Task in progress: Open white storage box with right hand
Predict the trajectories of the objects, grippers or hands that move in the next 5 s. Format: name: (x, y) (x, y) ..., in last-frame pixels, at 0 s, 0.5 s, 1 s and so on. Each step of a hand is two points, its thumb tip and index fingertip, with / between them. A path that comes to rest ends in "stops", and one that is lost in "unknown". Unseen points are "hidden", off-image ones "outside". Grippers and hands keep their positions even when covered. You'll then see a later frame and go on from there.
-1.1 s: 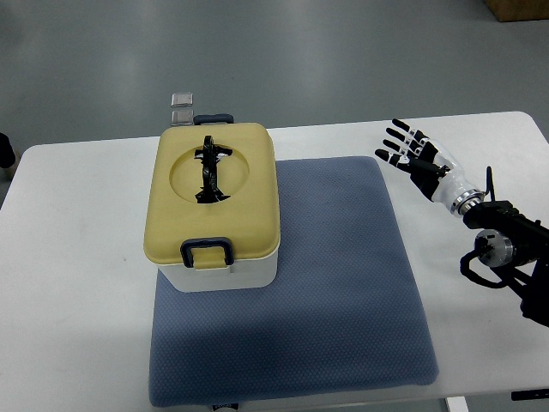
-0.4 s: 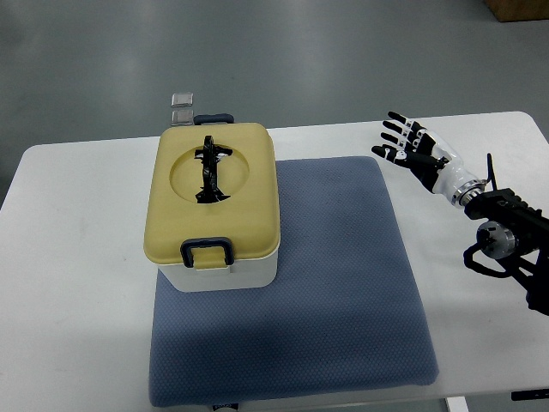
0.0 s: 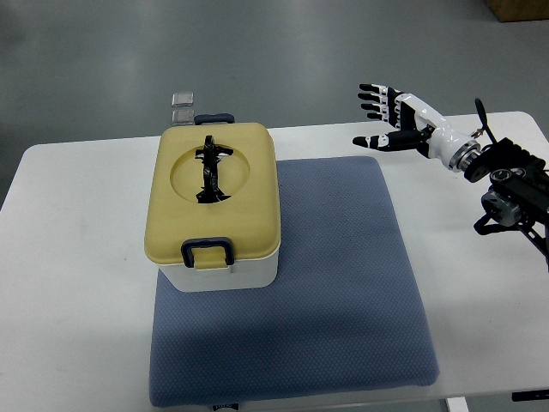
yellow lid with black handle: (213, 191) (213, 191) (213, 191) (213, 191) (213, 191) (213, 191) (213, 191) (213, 191) (214, 190) (222, 174) (239, 138)
white and black robot hand: (353, 141)/(359, 86) (328, 117)/(304, 44) (286, 113)/(231, 44) (251, 143)/(184, 96) (227, 169)/(153, 144) (227, 177)/(167, 165) (221, 173)/(173, 170) (218, 169)/(185, 172) (217, 168)/(198, 175) (226, 148)/(206, 155) (246, 106)/(224, 112)

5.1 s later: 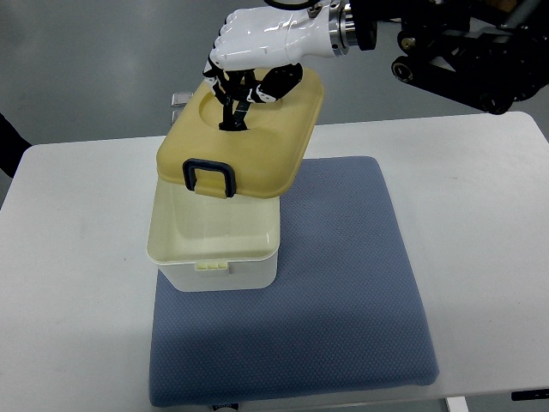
yellow lid with black handle: (242, 130) (345, 112) (365, 156) (385, 200) (368, 215) (348, 223) (338, 234) (329, 237) stops
white and black robot hand: (250, 98)/(227, 103) (357, 79)/(335, 84) (376, 127)/(355, 132) (396, 175)/(374, 180) (376, 194)/(356, 196) (355, 205)/(336, 208) (352, 219)/(324, 210) (366, 214)/(318, 178) (389, 157)/(366, 107) (377, 118)/(385, 65) (370, 130)/(383, 91)

